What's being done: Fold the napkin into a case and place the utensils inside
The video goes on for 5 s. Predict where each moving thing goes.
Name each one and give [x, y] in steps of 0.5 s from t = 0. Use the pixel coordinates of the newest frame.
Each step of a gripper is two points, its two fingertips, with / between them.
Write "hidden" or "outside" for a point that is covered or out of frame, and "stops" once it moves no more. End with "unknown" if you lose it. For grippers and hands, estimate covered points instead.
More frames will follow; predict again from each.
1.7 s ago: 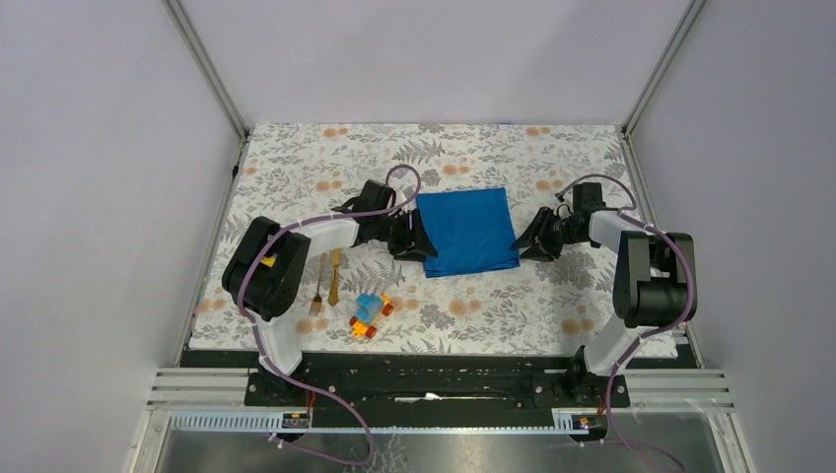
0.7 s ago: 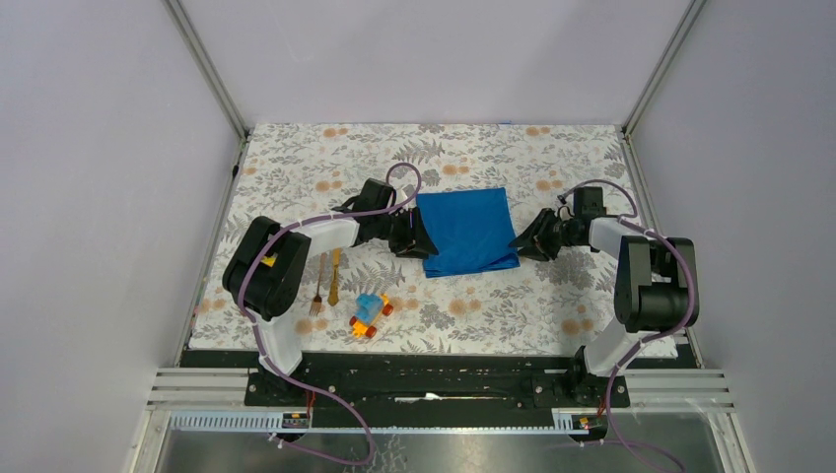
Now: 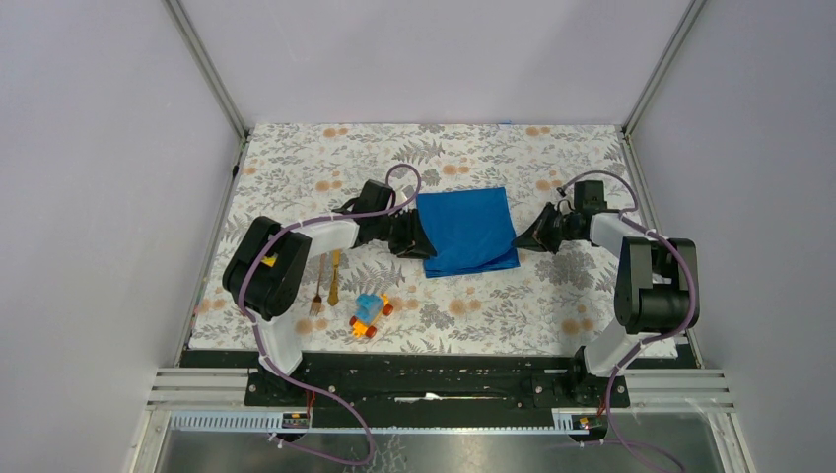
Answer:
robot's left gripper: [430, 256]/[437, 254] [428, 272]/[431, 271] [429, 272]/[432, 271] [428, 273]/[432, 271] [420, 274]/[426, 271] [408, 266]/[415, 263] [411, 250]/[418, 246] [430, 253]/[433, 251] [428, 266]/[430, 264] [432, 271]/[440, 266] [421, 198]/[427, 193]
robot's right gripper: [513, 244]/[513, 244] [470, 223]/[470, 223] [430, 207]/[430, 207] [424, 203]/[424, 203] [421, 198]/[421, 198] [415, 201]/[415, 202] [409, 199]/[418, 205] [440, 177]/[449, 185] [462, 187]/[469, 194] [465, 185]/[475, 194] [429, 218]/[439, 225]

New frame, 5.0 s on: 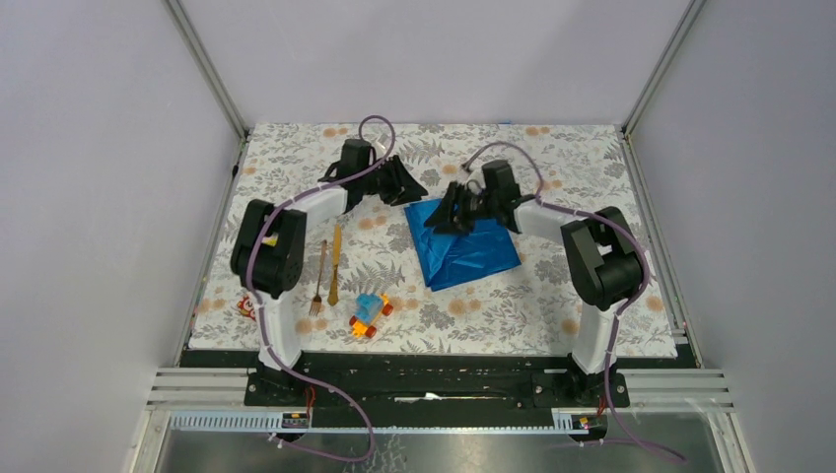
robot's left gripper: [422, 197]/[428, 193] [420, 214]/[427, 209] [413, 195]/[424, 190] [411, 202]/[423, 196] [406, 213]/[410, 212] [405, 210]/[407, 210] [409, 210]/[416, 208] [405, 211]/[416, 209] [409, 213]/[410, 212] stops
robot's right gripper: [426, 225]/[434, 231] [422, 266]/[425, 268] [423, 275]/[431, 278] [423, 279]/[430, 280] [440, 285]/[444, 285] [438, 283]/[447, 283] [437, 286]/[446, 285] [438, 286]/[446, 285] [438, 285]/[445, 284] [439, 285]/[446, 284] [445, 283]/[447, 283]

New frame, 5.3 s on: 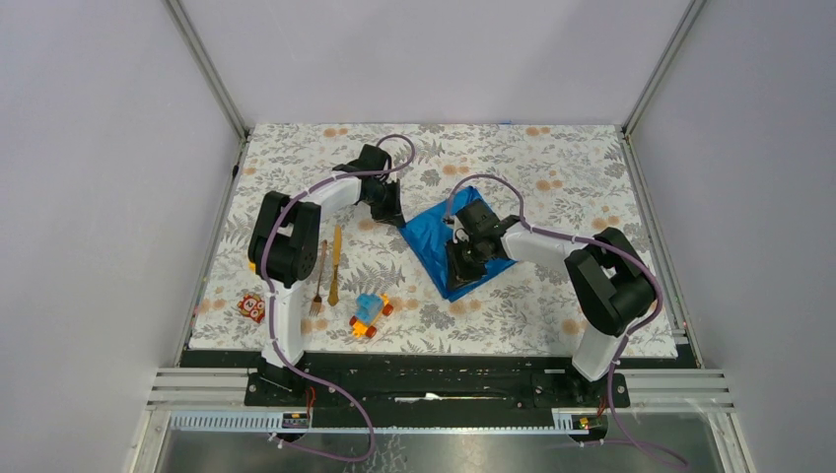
blue cloth napkin: [458, 243] [458, 243] [458, 243] [458, 243] [458, 243] [457, 244] [424, 233] [361, 210] [392, 241] [421, 251] [423, 249]
robot's left gripper: [404, 224]/[404, 224] [389, 220]/[402, 219] [378, 200]/[393, 198] [382, 205]/[396, 200] [387, 251]/[398, 235] [403, 250]/[411, 229] [406, 231]/[406, 231] [358, 168]/[358, 168] [429, 207]/[429, 207] [459, 208]/[478, 206] [444, 230]/[468, 231]
robot's right gripper: [448, 288]/[452, 288] [429, 290]/[447, 275] [439, 288]/[446, 281] [443, 285]/[445, 282] [443, 280]/[443, 280] [440, 274]/[440, 274] [438, 276]/[438, 276] [365, 242]/[365, 242] [429, 264]/[429, 264] [458, 279]/[468, 286] [478, 254]/[488, 261]

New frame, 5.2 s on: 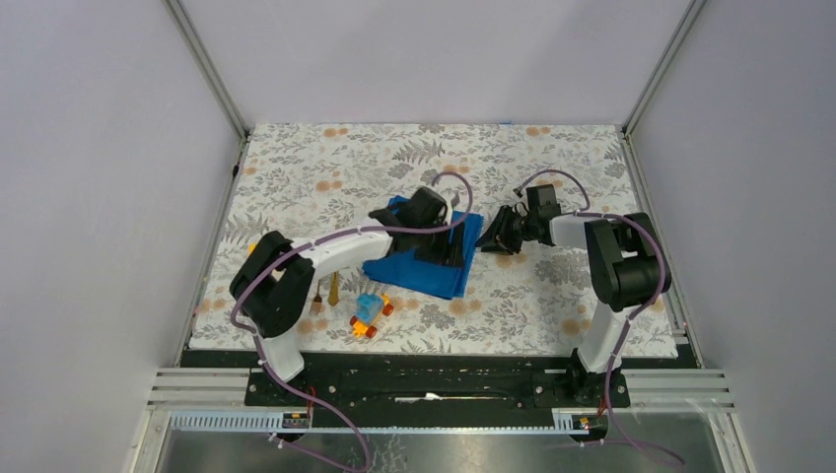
blue cloth napkin: [423, 248] [425, 247] [425, 247] [425, 247] [424, 247] [424, 245] [425, 242] [430, 242] [448, 246] [460, 248] [460, 248]
robot's left gripper: [442, 262]/[463, 266] [447, 287]/[457, 290] [453, 289]/[454, 289] [457, 288]/[462, 290] [450, 273]/[471, 279] [409, 233]/[424, 228] [407, 200]/[416, 192] [399, 206]/[409, 198] [417, 211]/[433, 202] [367, 189]/[383, 176] [352, 202]/[367, 188]
robot's right gripper: [476, 244]/[481, 248] [475, 246]/[476, 247] [466, 265]/[468, 266] [468, 267]/[470, 269] [472, 240]/[482, 248] [470, 195]/[474, 196] [448, 221]/[462, 225] [465, 272]/[472, 276] [492, 262]/[511, 268] [426, 280]/[454, 273] [416, 295]/[436, 286]

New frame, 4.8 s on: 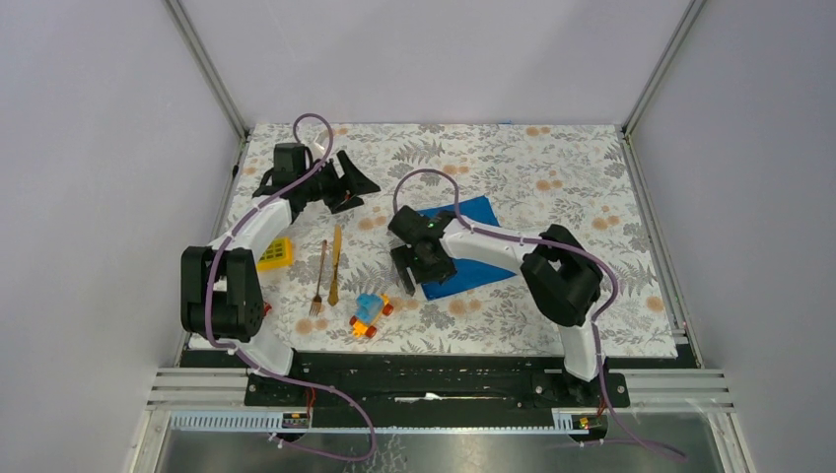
blue cloth napkin: [460, 248] [460, 248] [460, 247] [462, 244] [469, 242] [470, 242] [471, 244] [464, 249] [457, 254] [453, 256] [444, 264]
robot's left gripper: [363, 200]/[378, 188] [352, 197]/[365, 184] [352, 198]/[365, 184] [375, 221]/[387, 201] [404, 238]/[417, 216] [407, 227]/[413, 218] [410, 221]/[411, 220] [388, 220]/[388, 220] [407, 211]/[407, 211] [395, 228]/[396, 228] [383, 232]/[403, 222]
robot's right gripper: [413, 293]/[439, 282] [420, 296]/[437, 288] [436, 289]/[436, 289] [441, 277]/[441, 277] [451, 261]/[451, 261] [450, 266]/[450, 266] [446, 272]/[446, 272] [423, 283]/[423, 283] [439, 289]/[439, 289] [431, 291]/[431, 291] [428, 292]/[428, 292]

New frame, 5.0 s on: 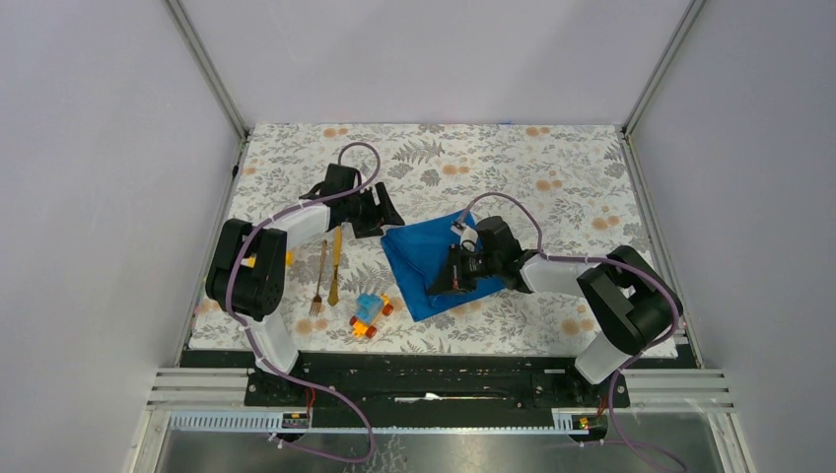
robot's left gripper: [383, 232]/[403, 222] [378, 224]/[401, 218] [362, 215]/[383, 206] [363, 216]/[380, 204] [359, 210]/[375, 196] [359, 208]/[373, 194] [363, 210]/[378, 194] [383, 242]/[402, 223] [400, 237]/[415, 224] [393, 227]/[393, 227] [386, 239]/[386, 239]
robot's right gripper: [428, 292]/[428, 292] [423, 296]/[428, 296] [411, 308]/[429, 298] [406, 311]/[427, 298] [409, 311]/[427, 300] [415, 310]/[422, 305] [420, 302]/[420, 302] [431, 285]/[431, 285] [432, 282]/[432, 282] [420, 284]/[420, 284] [429, 294]/[429, 294]

